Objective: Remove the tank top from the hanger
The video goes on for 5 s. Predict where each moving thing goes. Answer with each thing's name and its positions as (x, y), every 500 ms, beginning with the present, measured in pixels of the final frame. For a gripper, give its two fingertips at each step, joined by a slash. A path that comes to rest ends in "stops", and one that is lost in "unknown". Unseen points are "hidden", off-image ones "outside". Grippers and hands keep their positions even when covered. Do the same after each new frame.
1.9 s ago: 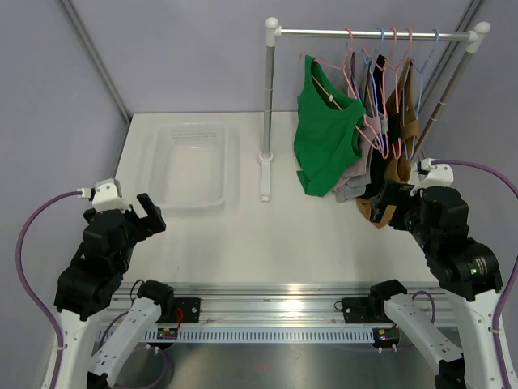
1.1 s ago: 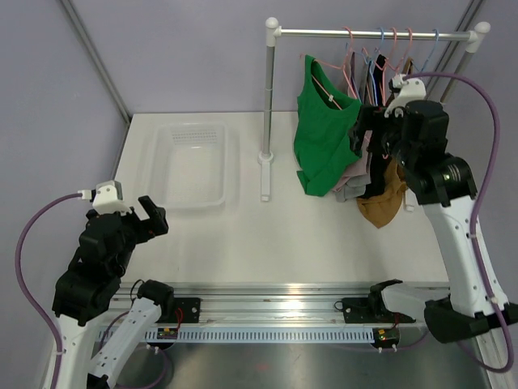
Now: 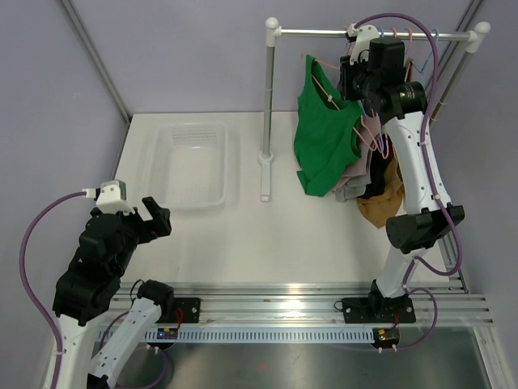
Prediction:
green tank top: (325, 134) (322, 128) (323, 131) (327, 158) (328, 206) (326, 220) (312, 216) (303, 216) (301, 220) stops
pink wire hanger: (342, 92) (339, 85) (340, 92) (349, 138) (356, 185) (356, 200) (338, 197) (329, 197) (328, 202) (328, 203) (328, 199)
robot's left gripper: (135, 216)/(168, 209) (136, 215)/(168, 209) (142, 212)/(174, 207) (190, 174)/(219, 174) (279, 150)/(309, 166) (293, 150)/(298, 152) (256, 148)/(257, 148) (243, 160)/(245, 161) (241, 161)/(242, 161) (249, 166)/(250, 166) (251, 168)/(255, 169)
robot's right gripper: (339, 88)/(346, 86) (338, 90)/(338, 90) (342, 89)/(342, 89) (348, 144)/(348, 144) (355, 194)/(355, 194) (354, 203)/(354, 203) (342, 202)/(342, 202) (333, 204)/(333, 204) (332, 204)/(332, 204) (332, 210)/(332, 210) (331, 200)/(331, 200)

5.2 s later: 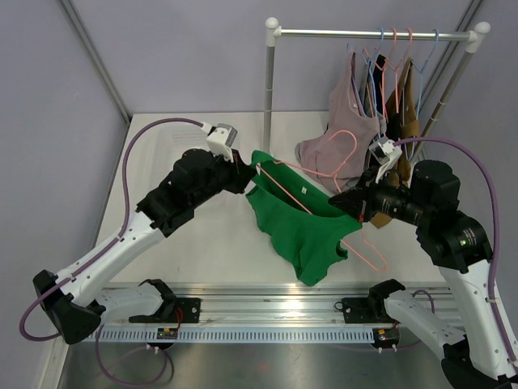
green tank top: (301, 220) (299, 224) (309, 246) (302, 247) (295, 248) (289, 248) (289, 248) (289, 248) (290, 246) (264, 222) (198, 160)
pink wire hanger: (328, 197) (329, 213) (328, 151) (329, 116) (334, 95) (338, 78) (334, 86) stops
robot's left gripper: (254, 170)/(255, 170) (231, 165)/(231, 165) (275, 222)/(275, 222) (228, 218)/(244, 223) (182, 208)/(214, 215) (184, 217)/(215, 225) (212, 214)/(241, 223) (272, 226)/(298, 242) (291, 250)/(292, 251) (273, 203)/(273, 203) (191, 137)/(192, 137)
robot's right gripper: (331, 198)/(331, 198) (334, 218)/(334, 218) (331, 167)/(331, 167) (354, 120)/(354, 120) (345, 112)/(345, 112) (335, 81)/(335, 81) (324, 92)/(354, 90) (371, 146)/(408, 143) (339, 194)/(365, 183) (342, 193)/(369, 182) (354, 181)/(385, 176)

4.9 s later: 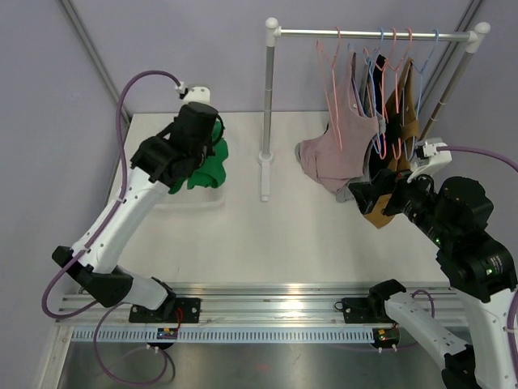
green tank top: (199, 158) (193, 172) (191, 177) stops
mauve tank top: (341, 139) (341, 139) (341, 139) (340, 139) (338, 139) (338, 130) (341, 149) (340, 193) (336, 229) (331, 229) (302, 225)
blue wire hanger: (369, 91) (369, 91) (369, 91) (369, 91) (366, 90) (369, 78) (375, 117) (369, 168) (360, 202) (356, 210) (338, 218)
robot's left gripper: (200, 141)/(200, 141) (165, 143)/(196, 141) (168, 172)/(201, 173) (177, 203)/(207, 206) (179, 202)/(208, 205) (178, 202)/(208, 205) (180, 195)/(210, 197) (248, 173)/(277, 189) (300, 160)/(328, 179) (300, 158)/(300, 159) (234, 145)/(234, 145)
robot's right gripper: (352, 183)/(382, 177) (353, 161)/(386, 160) (364, 118)/(391, 119) (369, 96)/(385, 96) (368, 97)/(368, 97) (371, 82)/(371, 82) (377, 118)/(377, 118) (382, 197)/(382, 197) (368, 226)/(368, 226) (366, 232)/(366, 232) (355, 249)/(355, 249)

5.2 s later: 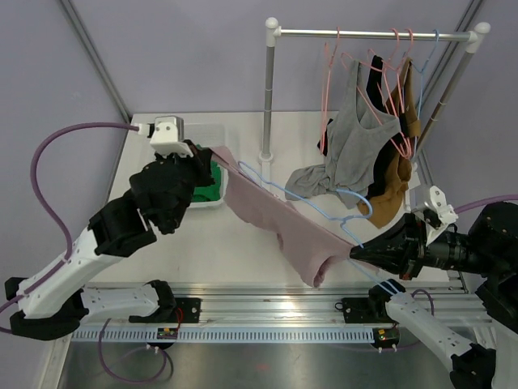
mauve tank top: (286, 223) (295, 245) (296, 249) (294, 259) (288, 259) (288, 259) (288, 259) (288, 259) (286, 259) (260, 231) (207, 163)
blue wire hanger: (329, 221) (293, 106) (308, 113) (324, 127) (331, 112) (314, 78) (316, 81) (319, 85) stops
robot's left gripper: (208, 149)/(208, 149) (256, 232)/(256, 232) (245, 224)/(245, 224) (252, 231)/(259, 235) (208, 215)/(240, 228) (192, 221)/(222, 235) (203, 221)/(233, 235) (274, 239)/(298, 257) (296, 261)/(297, 262) (265, 213)/(266, 213) (190, 136)/(191, 136)
robot's right gripper: (350, 249)/(350, 249) (305, 146)/(305, 146) (323, 173)/(323, 173) (329, 155)/(329, 155) (329, 123)/(329, 123) (311, 84)/(311, 84) (310, 93)/(320, 93) (344, 122)/(378, 121) (353, 185)/(384, 177) (358, 191)/(389, 182) (361, 188)/(392, 181)

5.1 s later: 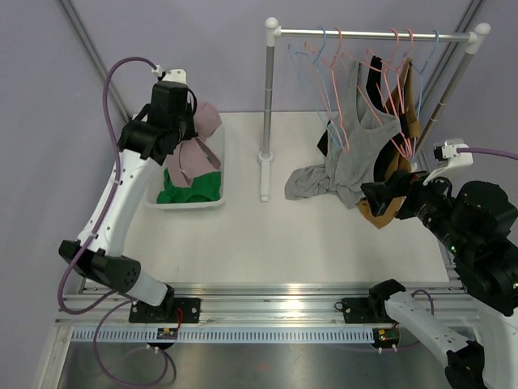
mauve tank top: (193, 144) (194, 164) stops
gray tank top: (350, 147) (350, 147) (350, 147) (350, 147) (349, 144) (350, 144) (350, 146) (345, 147) (349, 139) (358, 175) (350, 215)
pink wire hanger: (381, 92) (381, 92) (381, 92) (381, 92) (379, 91) (380, 91) (381, 92) (372, 92) (381, 88) (394, 154) (380, 214)
robot's left gripper: (185, 126)/(185, 126) (162, 135)/(192, 132) (151, 187)/(183, 184) (161, 207)/(191, 207) (167, 207)/(197, 209) (169, 207)/(199, 209) (171, 207)/(200, 210) (171, 207)/(201, 210) (172, 207)/(201, 210) (183, 199)/(211, 205) (243, 189)/(266, 208)
robot's right gripper: (364, 183)/(397, 178) (363, 154)/(399, 155) (373, 118)/(404, 121) (372, 101)/(393, 101) (374, 98)/(394, 97) (370, 99)/(392, 97) (375, 91)/(398, 89) (373, 96)/(373, 96) (379, 87)/(379, 87) (399, 148)/(399, 148) (381, 227)/(381, 227)

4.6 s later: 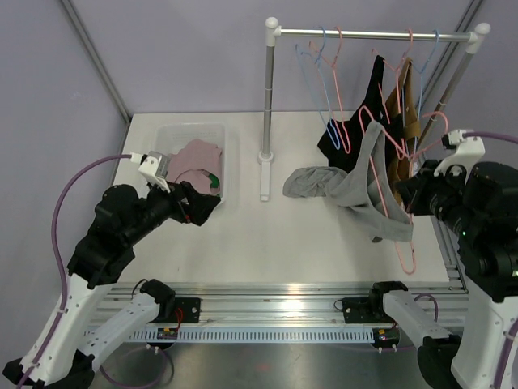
gray tank top: (360, 189) (346, 224) (344, 235) (337, 229) (281, 215) (281, 225) (283, 236) (283, 241) stops
pink wire hanger: (397, 178) (373, 227) (370, 241) (358, 233) (317, 215) (330, 173) (345, 131) (343, 119) (320, 85) (309, 77) (306, 87)
robot's left gripper: (195, 188)/(220, 197) (270, 192)/(293, 215) (299, 188)/(319, 204) (288, 188)/(288, 188) (201, 167)/(202, 167) (248, 225)/(248, 225) (222, 220)/(244, 229) (170, 205)/(203, 212) (162, 205)/(196, 210) (167, 206)/(200, 210) (170, 206)/(202, 212)
robot's right gripper: (398, 183)/(398, 183) (372, 235)/(372, 235) (359, 245)/(359, 245) (352, 236)/(352, 236) (324, 223)/(324, 223) (321, 172)/(321, 172) (346, 129)/(346, 129) (341, 124)/(341, 124) (320, 89)/(320, 89) (309, 79)/(309, 79) (300, 87)/(308, 86)

